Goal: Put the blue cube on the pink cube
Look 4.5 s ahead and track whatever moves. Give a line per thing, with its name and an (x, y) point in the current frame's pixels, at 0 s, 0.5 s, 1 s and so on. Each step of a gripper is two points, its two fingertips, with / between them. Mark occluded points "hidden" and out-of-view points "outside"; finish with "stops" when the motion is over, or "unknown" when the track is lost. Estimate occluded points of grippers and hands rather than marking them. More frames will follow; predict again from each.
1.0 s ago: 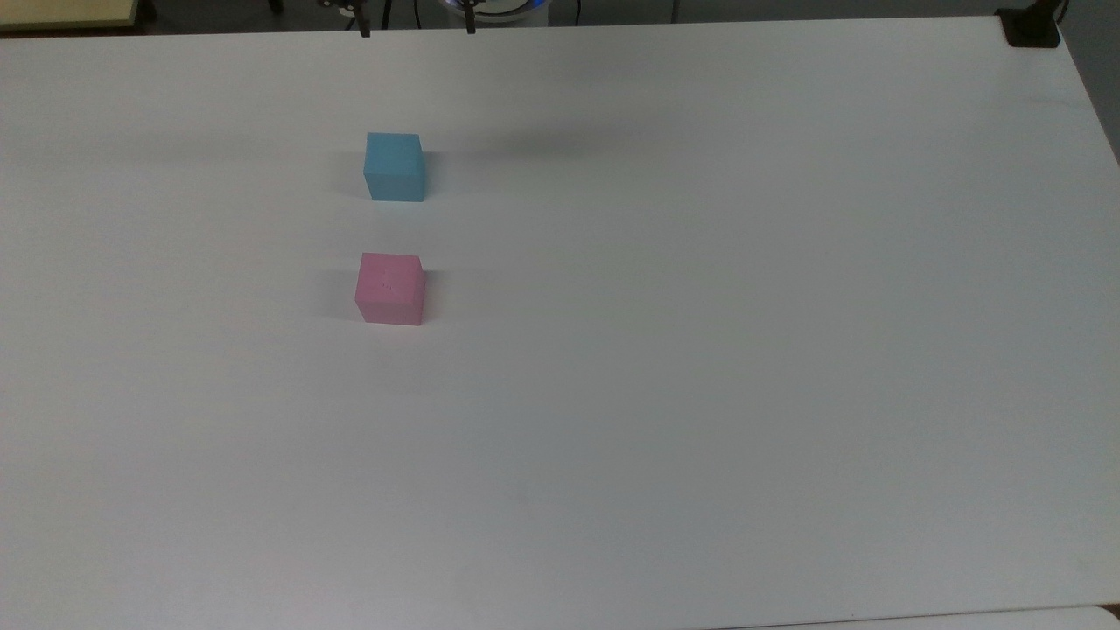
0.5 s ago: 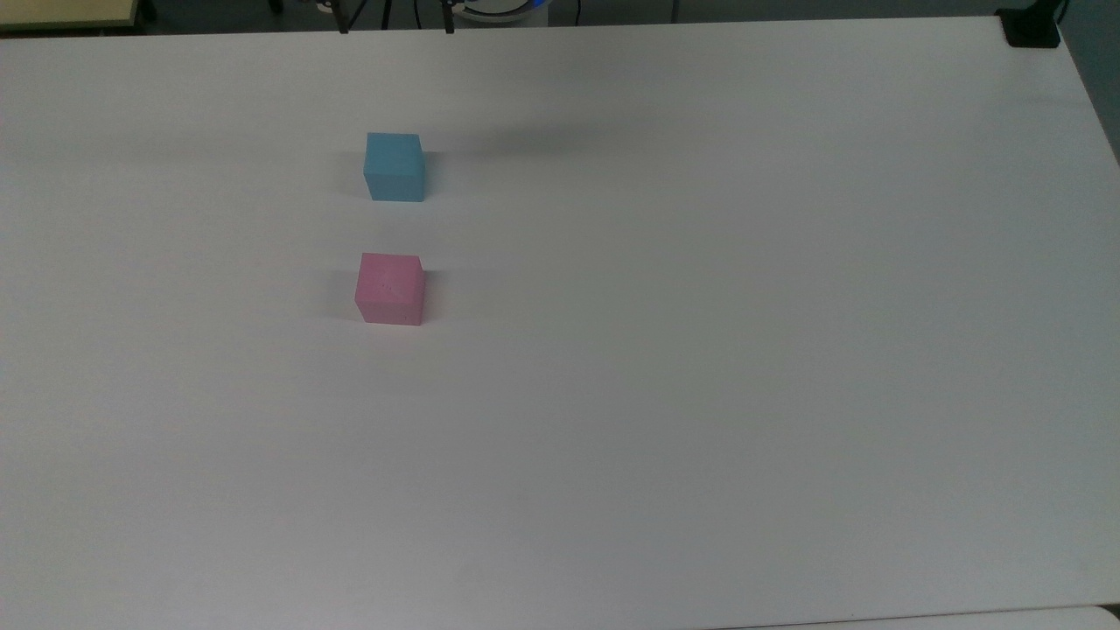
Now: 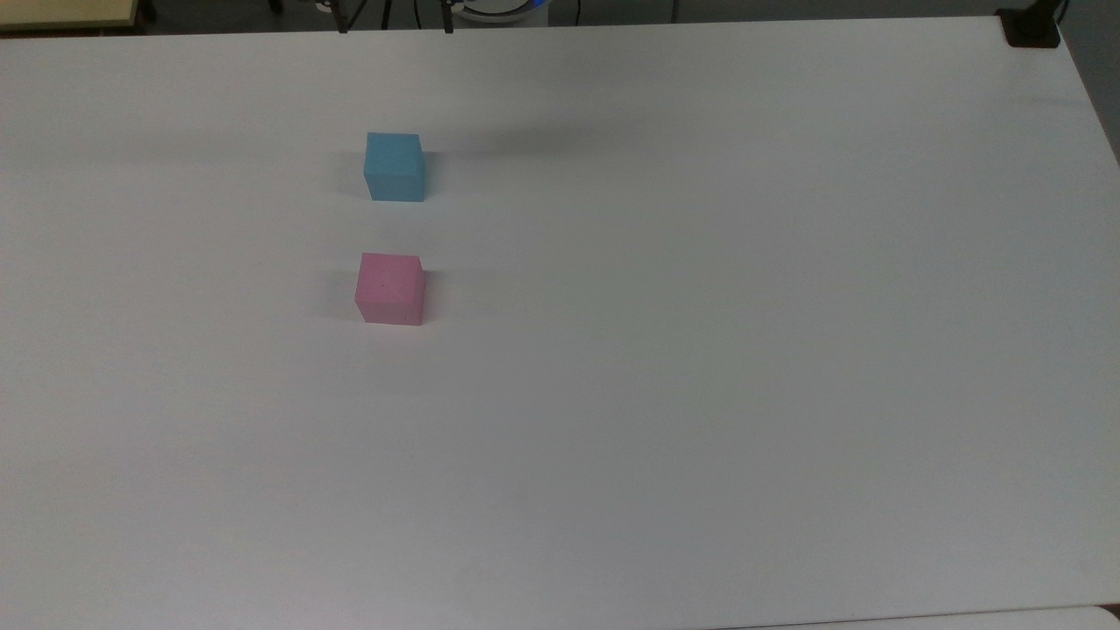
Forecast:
blue cube: (395, 166) (395, 166) (395, 166) (395, 166) (369, 159) (339, 181) (353, 245) (379, 267) stops
gripper: (351, 32)/(443, 32) (353, 99)/(436, 100) (342, 142)/(416, 144) (364, 175)/(433, 175) (363, 179)/(411, 179) (309, 172)/(364, 173) (341, 259)/(394, 260) (354, 267)/(410, 267) (340, 261)/(419, 262) (332, 114)/(423, 116)

